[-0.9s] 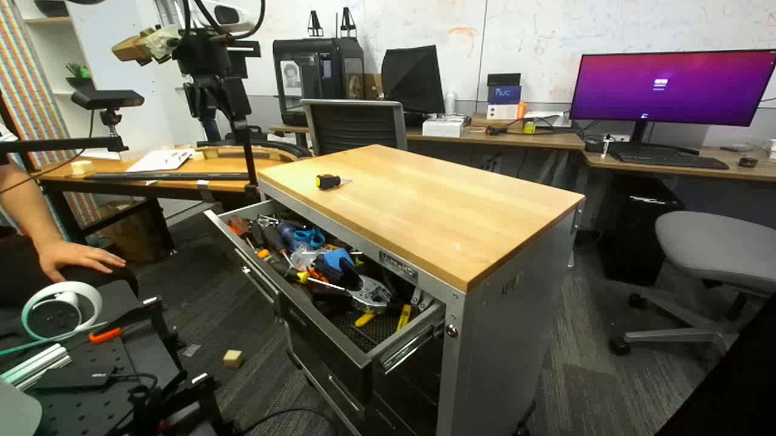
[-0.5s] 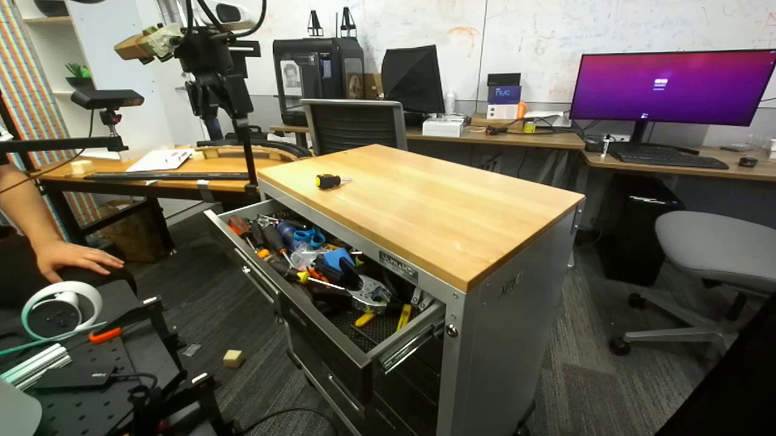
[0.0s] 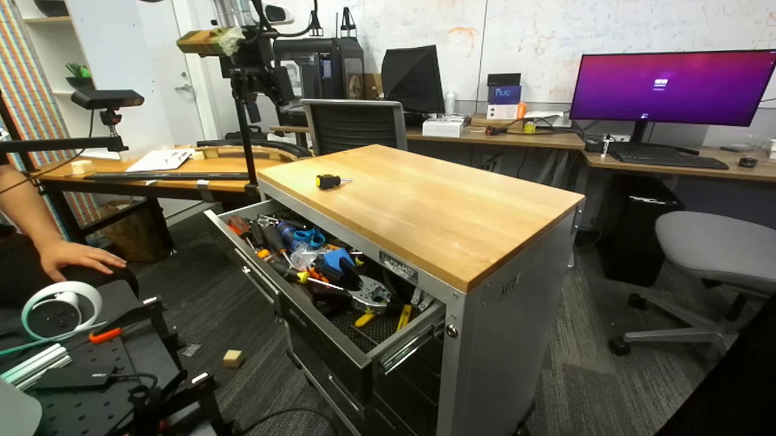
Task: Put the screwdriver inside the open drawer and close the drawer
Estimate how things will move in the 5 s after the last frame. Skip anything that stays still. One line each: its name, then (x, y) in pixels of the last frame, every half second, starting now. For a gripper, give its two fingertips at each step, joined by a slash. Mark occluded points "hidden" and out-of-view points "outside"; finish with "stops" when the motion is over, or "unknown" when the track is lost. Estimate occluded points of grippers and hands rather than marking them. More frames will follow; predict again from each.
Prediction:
stubby black and yellow screwdriver: (331, 182) (331, 182) (330, 182) (330, 183) (308, 190) (270, 217) (259, 234) (262, 235) (276, 231) hidden hidden
black metal tool drawer: (323, 280) (323, 280) (323, 280) (323, 280) (322, 281) (320, 281) (319, 282) (318, 283) (332, 276) (359, 259) (366, 256)
gripper: (286, 125)/(259, 123) (331, 151)/(304, 145) (339, 185)/(313, 177) (335, 190)/(323, 187) (318, 196)/(309, 193) (274, 220)/(262, 214) (245, 243)/(225, 225) (226, 267)/(210, 253) (248, 261)/(244, 260) (283, 232)/(283, 233) (298, 214)/(298, 214)

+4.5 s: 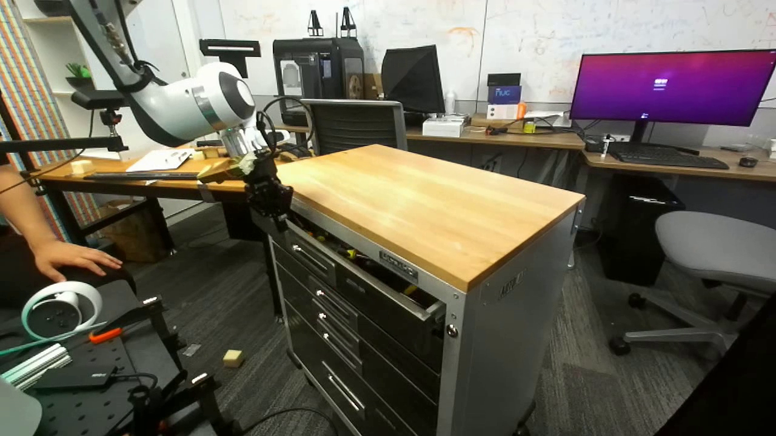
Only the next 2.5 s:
gripper: (286, 231)/(285, 231) (298, 214)/(298, 214) (271, 210)/(271, 210) (271, 211)/(268, 211) (258, 186)/(255, 186) (260, 156)/(241, 154)

